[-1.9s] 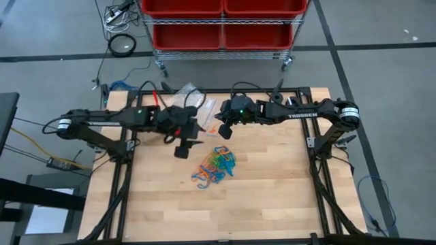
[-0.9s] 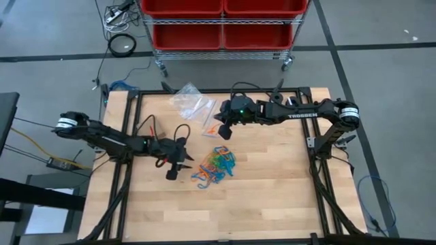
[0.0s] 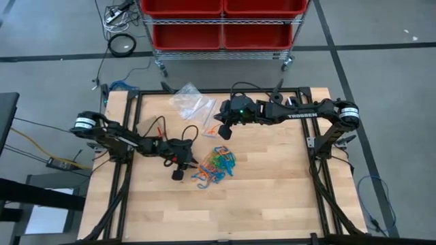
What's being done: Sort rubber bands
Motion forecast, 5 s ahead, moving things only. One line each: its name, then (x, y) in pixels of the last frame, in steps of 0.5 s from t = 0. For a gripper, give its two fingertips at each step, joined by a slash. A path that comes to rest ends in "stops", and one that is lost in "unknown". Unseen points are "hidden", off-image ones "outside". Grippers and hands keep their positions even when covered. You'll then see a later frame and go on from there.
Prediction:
orange rubber band: (205, 170) (205, 170) (204, 170) (200, 168) (200, 160) (206, 145) (213, 130) stops
robot's left gripper: (198, 164)/(197, 168) (200, 165)/(199, 169) (199, 168)/(199, 169) (193, 164)/(193, 164) (198, 154)/(198, 154) (203, 128)/(203, 128) (211, 120)/(211, 121) (207, 122)/(207, 123) (209, 122)/(208, 127) (207, 126)/(205, 135) (193, 141)/(192, 151)

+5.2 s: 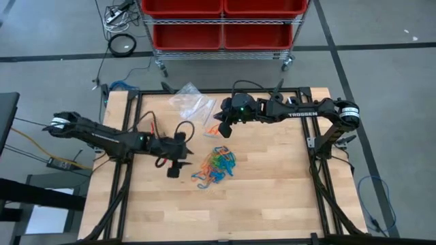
orange rubber band: (207, 161) (207, 161) (207, 162) (203, 160) (200, 153) (206, 141) (211, 130) stops
robot's left gripper: (194, 154)/(193, 164) (200, 161)/(199, 169) (205, 164)/(205, 167) (195, 160)/(195, 161) (200, 154)/(199, 154) (206, 136)/(206, 136) (210, 126)/(210, 128) (209, 121)/(208, 131) (194, 160)/(191, 167) (202, 164)/(200, 171) (204, 171)/(203, 175)

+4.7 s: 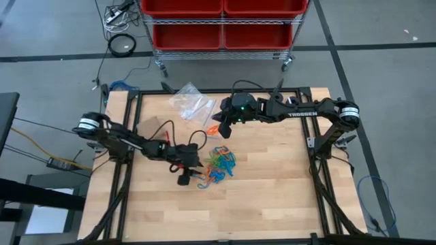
orange rubber band: (200, 176) (200, 176) (201, 169) (202, 163) (202, 157) (202, 157) (202, 157) (202, 158) (197, 160) (201, 150) (212, 143)
robot's left gripper: (203, 167)/(202, 174) (202, 173)/(202, 174) (203, 169)/(203, 169) (207, 150)/(207, 150) (208, 142)/(208, 142) (197, 151)/(196, 157) (198, 153)/(197, 162) (200, 160)/(200, 160) (192, 161)/(192, 161) (199, 149)/(199, 149) (212, 141)/(212, 141)

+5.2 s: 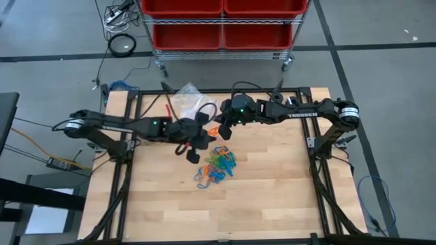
orange rubber band: (217, 141) (213, 134) stops
blue rubber band: (198, 174) (198, 174) (198, 174) (198, 174) (198, 174) (198, 172) (198, 171) (199, 166) (196, 165) (195, 165) hidden
robot's left gripper: (215, 138)/(215, 138) (210, 128)/(209, 129) (213, 127)/(212, 137) (190, 146)/(188, 155) (198, 163)/(196, 170) (205, 167)/(203, 173) (205, 167)/(205, 167) (204, 160)/(204, 160) (202, 162)/(202, 162) (200, 165)/(199, 166) (202, 165)/(200, 170)

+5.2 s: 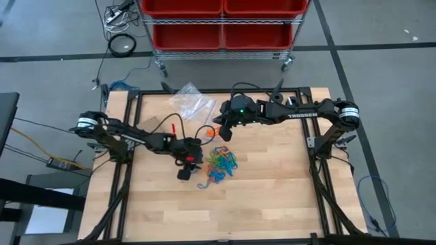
orange rubber band: (203, 168) (203, 168) (204, 169) (206, 170) (204, 169) (210, 154) (216, 139) (213, 135) (213, 133) stops
robot's left gripper: (203, 163)/(201, 169) (204, 164)/(204, 164) (202, 171)/(200, 176) (207, 169)/(205, 175) (201, 171)/(201, 171) (208, 161)/(208, 161) (216, 139)/(216, 139) (218, 137)/(216, 142) (211, 125)/(209, 133) (194, 150)/(191, 157) (203, 168)/(200, 174)

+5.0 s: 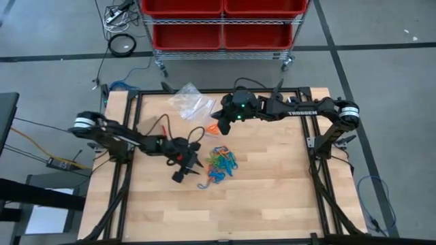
orange rubber band: (206, 167) (204, 168) (202, 168) (205, 163) (211, 145) (213, 135) (213, 133) (214, 132) (216, 131) stops
robot's left gripper: (203, 168)/(200, 174) (211, 167)/(209, 171) (200, 172)/(200, 172) (204, 161)/(204, 161) (214, 140)/(214, 140) (215, 132)/(213, 139) (210, 127)/(208, 136) (198, 151)/(194, 159) (198, 173)/(193, 180) (210, 170)/(207, 177) (208, 175)/(207, 176)

